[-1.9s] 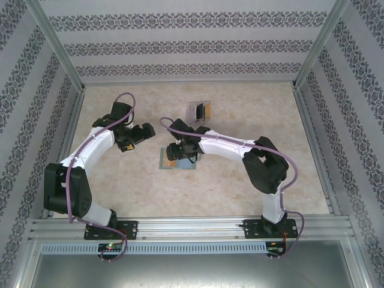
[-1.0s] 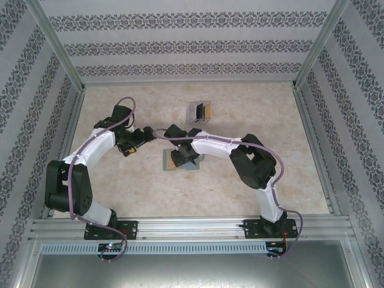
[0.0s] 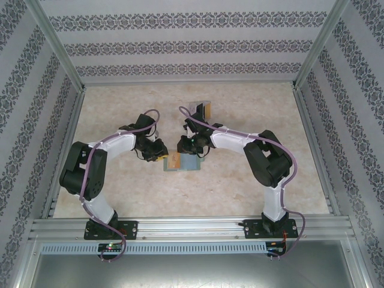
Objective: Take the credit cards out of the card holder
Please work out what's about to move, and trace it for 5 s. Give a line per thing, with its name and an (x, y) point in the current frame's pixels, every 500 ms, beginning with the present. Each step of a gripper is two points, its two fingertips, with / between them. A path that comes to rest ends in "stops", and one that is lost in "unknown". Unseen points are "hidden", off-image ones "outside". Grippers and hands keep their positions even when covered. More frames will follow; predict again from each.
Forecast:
orange credit card: (174, 160) (174, 160) (174, 160) (174, 159) (174, 159) (175, 158) (176, 158) (177, 158) (180, 156) (188, 152) (193, 133)
robot's left gripper: (165, 156)/(167, 155) (168, 156)/(170, 155) (168, 157)/(168, 156) (168, 157)/(168, 156) (168, 157)/(168, 157) (166, 157)/(168, 156) (169, 153)/(170, 153) (171, 157)/(171, 156) (171, 157)/(171, 157) (170, 156)/(172, 155) (171, 141)/(182, 133)
robot's right gripper: (178, 151)/(182, 152) (179, 154)/(182, 155) (179, 155)/(181, 155) (178, 155)/(181, 156) (178, 154)/(179, 155) (181, 153)/(181, 153) (181, 153)/(182, 153) (180, 154)/(182, 154) (179, 153)/(180, 154) (189, 147)/(190, 147) (196, 129)/(196, 129)

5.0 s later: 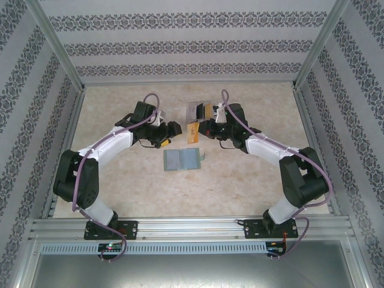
orange credit card: (193, 133) (191, 128) (189, 122) (187, 120) (198, 116) (208, 112) stops
robot's left gripper: (172, 140)/(182, 133) (184, 126)/(189, 120) (187, 121)/(188, 121) (186, 120)/(187, 120) (173, 131)/(183, 121) (158, 137)/(175, 128) (155, 141)/(172, 131) (155, 141)/(172, 132) (155, 142)/(172, 133) (155, 142)/(172, 133) (147, 147)/(164, 136)
robot's right gripper: (196, 128)/(196, 128) (193, 117)/(193, 117) (193, 117)/(193, 118) (190, 122)/(191, 123) (197, 123)/(198, 123) (211, 111)/(211, 111) (213, 107)/(213, 107) (211, 108)/(211, 108) (212, 108)/(212, 108) (210, 105)/(215, 107) (189, 138)/(199, 137)

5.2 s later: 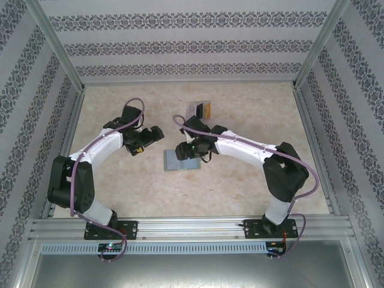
robot's left gripper: (144, 148)/(161, 137) (141, 147)/(158, 136) (148, 148)/(158, 141) (160, 155)/(163, 152) (166, 158)/(170, 156) (168, 160)/(172, 158) (172, 159)/(173, 158) (176, 157)/(181, 153) (183, 156)/(193, 148) (167, 150)/(176, 143) (154, 155)/(165, 148)
robot's right gripper: (180, 155)/(190, 153) (176, 158)/(186, 156) (179, 160)/(188, 157) (181, 159)/(188, 157) (181, 159)/(188, 157) (181, 159)/(188, 157) (181, 158)/(188, 157) (184, 149)/(194, 148) (195, 143)/(205, 143) (183, 150)/(192, 150) (177, 160)/(190, 157)

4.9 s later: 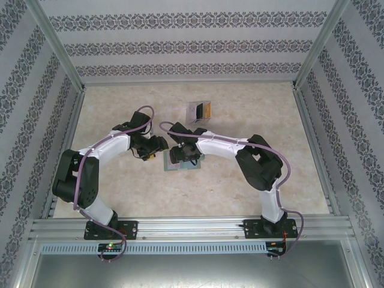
white credit card with black stripe: (173, 160) (175, 159) (175, 159) (175, 159) (175, 159) (175, 159) (176, 159) (175, 158) (180, 158) (185, 158) (187, 158)
robot's left gripper: (156, 154)/(166, 148) (155, 159)/(164, 154) (166, 158)/(170, 155) (168, 161)/(172, 158) (169, 160)/(172, 158) (169, 161)/(173, 159) (172, 160)/(175, 158) (172, 158)/(174, 158) (176, 156)/(184, 150) (182, 153)/(190, 147) (176, 154)/(181, 151)
robot's right gripper: (175, 159)/(188, 156) (179, 160)/(190, 157) (180, 159)/(189, 157) (180, 159)/(188, 157) (181, 158)/(188, 157) (181, 158)/(188, 157) (181, 157)/(188, 157) (179, 154)/(188, 153) (191, 144)/(204, 145) (195, 141)/(208, 142) (186, 154)/(193, 153)

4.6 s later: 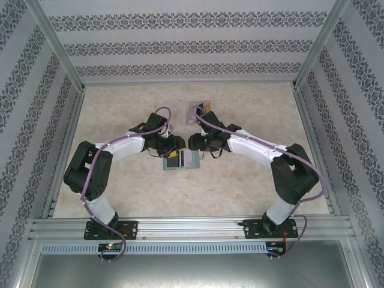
white credit card with black stripe: (187, 158) (187, 158) (187, 158) (184, 155) (180, 148) (175, 140) (176, 128) (181, 119) (184, 114) (189, 113) (194, 111)
robot's left gripper: (179, 152)/(186, 147) (177, 156)/(182, 153) (179, 158)/(183, 156) (182, 158)/(184, 157) (180, 157)/(180, 157) (167, 150)/(167, 150) (172, 129)/(172, 129) (176, 119)/(176, 119) (177, 117)/(177, 117) (157, 128)/(169, 120) (138, 134)/(156, 126)
robot's right gripper: (191, 145)/(201, 145) (187, 156)/(193, 156) (187, 158)/(193, 158) (187, 158)/(193, 158) (189, 158)/(194, 158) (187, 155)/(193, 155) (187, 122)/(199, 126) (185, 117)/(190, 122) (185, 114)/(186, 115) (193, 116)/(193, 116) (198, 109)/(198, 109)

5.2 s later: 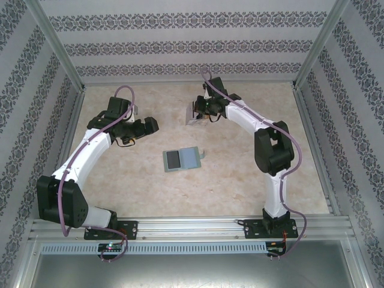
green card holder: (182, 159) (182, 159) (182, 159) (182, 159) (182, 159) (182, 159) (182, 159) (184, 160) (190, 160) stops
black credit card: (173, 160) (173, 160) (173, 160) (173, 160) (173, 160) (173, 160) (174, 160) (175, 160) (181, 159) stops
robot's left gripper: (137, 135)/(155, 127) (138, 136)/(156, 128) (139, 138)/(157, 130) (139, 142)/(156, 133) (135, 150)/(153, 141) (138, 155)/(155, 145) (144, 155)/(156, 147) (157, 155)/(164, 151) (173, 156)/(176, 155) (175, 157)/(176, 157) (175, 158)/(176, 158)
robot's right gripper: (196, 107)/(197, 107) (195, 108)/(196, 108) (195, 109)/(198, 109) (190, 113)/(200, 114) (175, 156)/(188, 153) (175, 159)/(181, 158) (175, 154)/(180, 154) (179, 156)/(185, 157) (185, 155)/(189, 156) stops

